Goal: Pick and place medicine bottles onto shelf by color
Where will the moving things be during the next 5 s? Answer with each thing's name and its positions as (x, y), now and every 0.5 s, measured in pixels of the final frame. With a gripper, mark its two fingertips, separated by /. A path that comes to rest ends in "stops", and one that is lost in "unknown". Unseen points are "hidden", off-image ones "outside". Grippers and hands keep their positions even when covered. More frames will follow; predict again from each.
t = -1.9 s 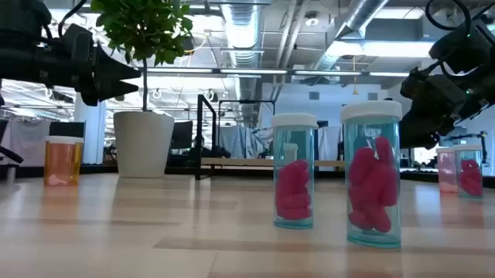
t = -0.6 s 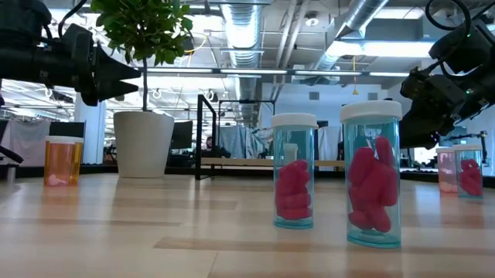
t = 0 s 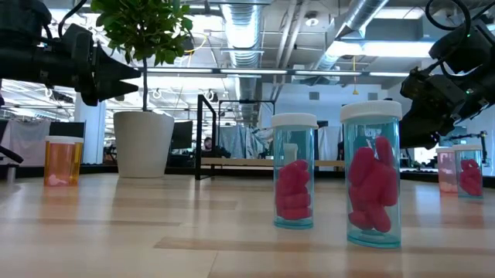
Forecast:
robot's left gripper: (139, 91)/(141, 79) (138, 90)/(141, 81) (137, 90)/(142, 82) (137, 97)/(142, 74) (138, 95)/(142, 68) (139, 57)/(139, 26) (141, 72)/(151, 45) (101, 90)/(115, 69) (76, 111)/(95, 102) (76, 112)/(94, 108) (66, 129)/(89, 127)

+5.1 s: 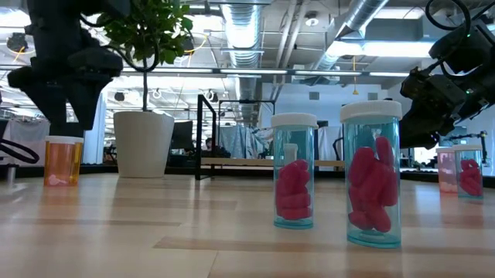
orange pill bottle: (64, 161) (64, 161) (64, 161) (64, 161) (64, 161) (64, 161) (64, 161) (65, 160) (78, 155) (95, 151) (115, 142)
pink pill bottle: (60, 161) (56, 161) (56, 161) (55, 161) (55, 161) (54, 162) stops
robot's left gripper: (62, 133)/(86, 131) (52, 149)/(77, 148) (58, 149)/(81, 148) (62, 148)/(84, 147) (57, 148)/(82, 148) (55, 149)/(81, 148) (51, 158)/(78, 160) (56, 158)/(74, 160) (76, 151)/(94, 150) (89, 147)/(104, 145) (108, 145)/(122, 140)

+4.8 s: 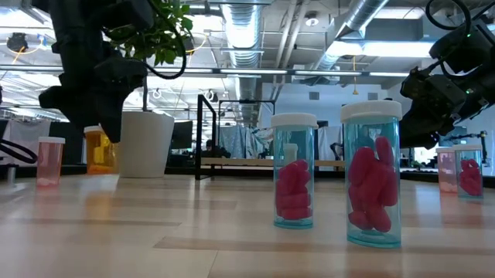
orange pill bottle: (101, 149) (135, 131) (175, 120) (208, 114) (225, 111) (238, 115) (247, 119) (245, 126) (243, 134) (242, 139) (240, 143)
robot's left gripper: (99, 147)/(114, 143) (131, 129)/(145, 121) (178, 115)/(188, 108) (210, 112)/(217, 107) (221, 109)/(222, 106) (236, 104)/(235, 104) (251, 115)/(252, 116) (252, 129)/(255, 129) (243, 132)/(248, 131) (241, 137)/(243, 137) (241, 141)/(242, 142)

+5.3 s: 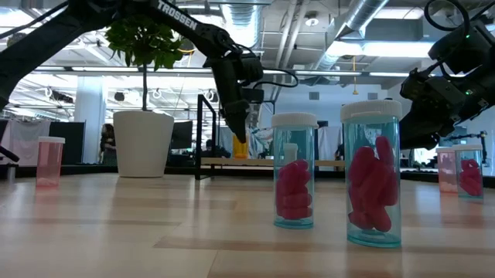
robot's left gripper: (241, 142)/(243, 143) (239, 143)/(241, 144) (239, 143)/(241, 144) (239, 141)/(243, 143) (239, 141)/(243, 143) (245, 127)/(249, 130) (252, 117)/(256, 118) (275, 89)/(281, 88) (278, 72)/(279, 64) (284, 44)/(290, 31) (278, 89)/(291, 81)

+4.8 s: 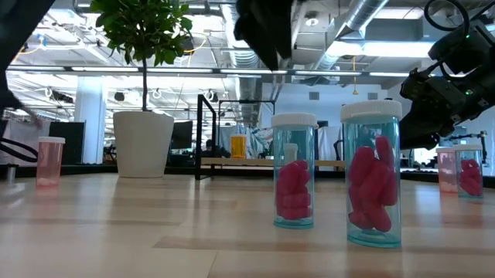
robot's left gripper: (275, 73)/(286, 62) (267, 113)/(282, 105) (275, 123)/(294, 114) (277, 122)/(296, 115) (278, 136)/(299, 129) (274, 148)/(296, 142) (279, 145)/(301, 141) (282, 162)/(302, 158) (281, 162)/(300, 160) (281, 162)/(299, 160) (284, 162)/(296, 160)

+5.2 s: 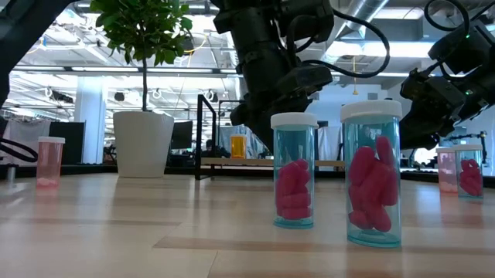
small pale yellow vial: (291, 162) (293, 154) (301, 115) (306, 84) (296, 92) (287, 100) (282, 107) (278, 119) (272, 131) (268, 136) (268, 142)
robot's left gripper: (285, 162)/(294, 160) (285, 159)/(292, 157) (296, 107)/(302, 102) (298, 81)/(304, 77) (291, 90)/(296, 86) (282, 98)/(287, 96) (278, 104)/(283, 102) (277, 114)/(282, 113) (269, 130)/(275, 129) (264, 133)/(270, 132) (265, 137)/(272, 137)

